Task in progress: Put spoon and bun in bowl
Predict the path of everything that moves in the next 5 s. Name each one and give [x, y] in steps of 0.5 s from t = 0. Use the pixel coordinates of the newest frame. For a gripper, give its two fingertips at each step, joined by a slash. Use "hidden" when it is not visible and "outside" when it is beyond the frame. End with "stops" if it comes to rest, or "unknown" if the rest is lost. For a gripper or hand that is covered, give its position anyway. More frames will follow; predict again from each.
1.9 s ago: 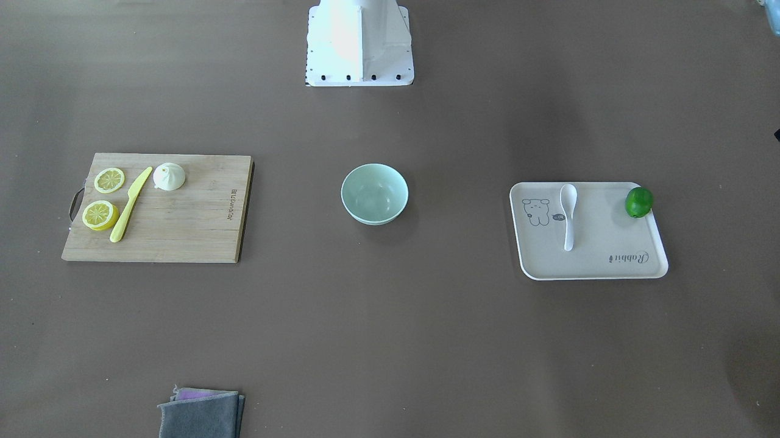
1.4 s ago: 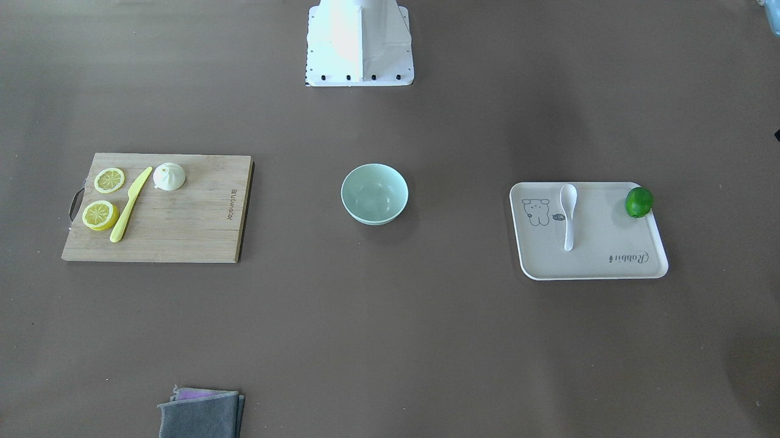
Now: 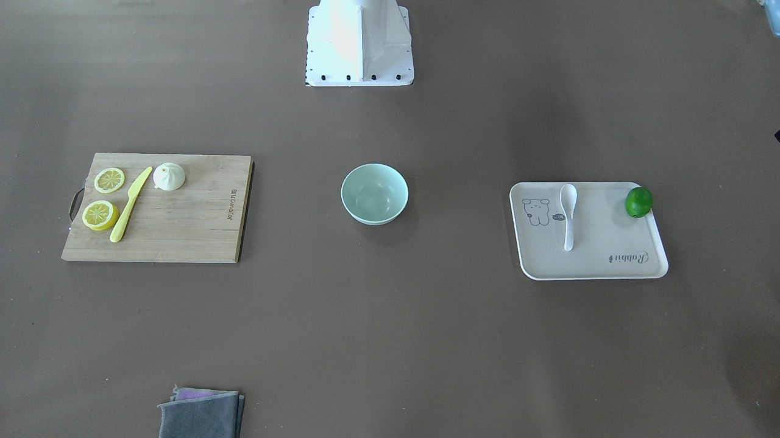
robot's left gripper: outside/[779, 140] outside/[779, 140] outside/[779, 140] outside/[777, 144] [760, 177]/[710, 163] [677, 202]/[629, 191] [628, 221]/[583, 213] [608, 226]/[564, 220] [595, 233]/[554, 226] [582, 236]/[556, 231] [575, 231]/[569, 230]
robot's right gripper: outside outside outside outside outside outside outside [44, 165]/outside [76, 169]/[27, 177] [80, 170]/[31, 179] [84, 169]/[36, 178]

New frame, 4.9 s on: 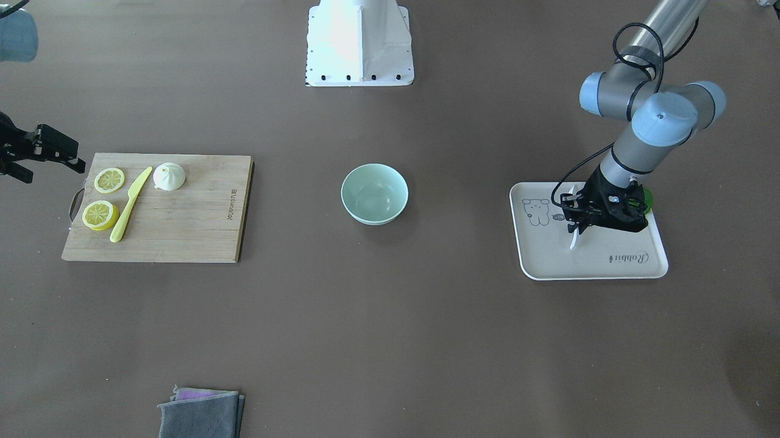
white spoon: [575, 217] [560, 206] [515, 211] [481, 209] [450, 205] [420, 201] [409, 199] [400, 196] [387, 191] [381, 194] [379, 201]
white bun: [169, 176] [169, 176] [169, 176] [169, 176] [169, 176] [169, 176] [169, 176] [169, 176] [171, 174] [196, 170] [234, 163]
robot's left gripper: [576, 234]/[570, 233] [566, 219]/[563, 218] [524, 226]/[520, 225] [454, 228]/[450, 228] [432, 226]/[428, 226] [414, 217]/[411, 217] [413, 215]/[410, 216] [403, 213]/[399, 214] [385, 203]/[382, 203] [385, 208]/[381, 208] [418, 220]/[379, 221]
robot's right gripper: [83, 169]/[34, 178] [100, 170]/[52, 179] [157, 173]/[109, 181] [192, 171]/[145, 177] [179, 170]/[135, 177] [181, 170]/[143, 176] [172, 174]/[164, 175] [168, 171]/[163, 172] [170, 171]/[166, 172] [174, 168]/[171, 169] [210, 162]/[206, 163]

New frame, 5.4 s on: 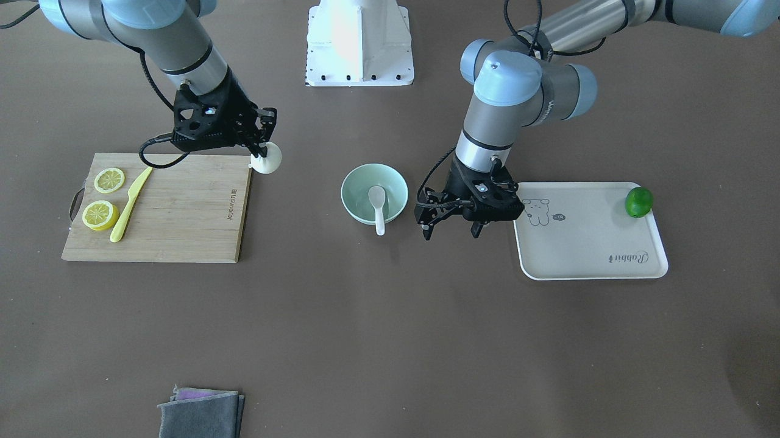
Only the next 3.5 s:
white bun: [266, 157] [326, 171] [354, 182] [360, 192] stops
robot's left gripper: [471, 238]/[426, 239] [575, 250]/[525, 251] [608, 251]/[557, 253] [609, 252]/[557, 252] [613, 237]/[563, 234] [714, 223]/[659, 216] outside/[774, 187] outside
robot's right gripper: [264, 155]/[261, 155] [331, 167]/[328, 167] [361, 178]/[358, 178] [374, 180]/[361, 181] [360, 157]/[312, 161] [215, 148]/[161, 160] [53, 159]/outside outside

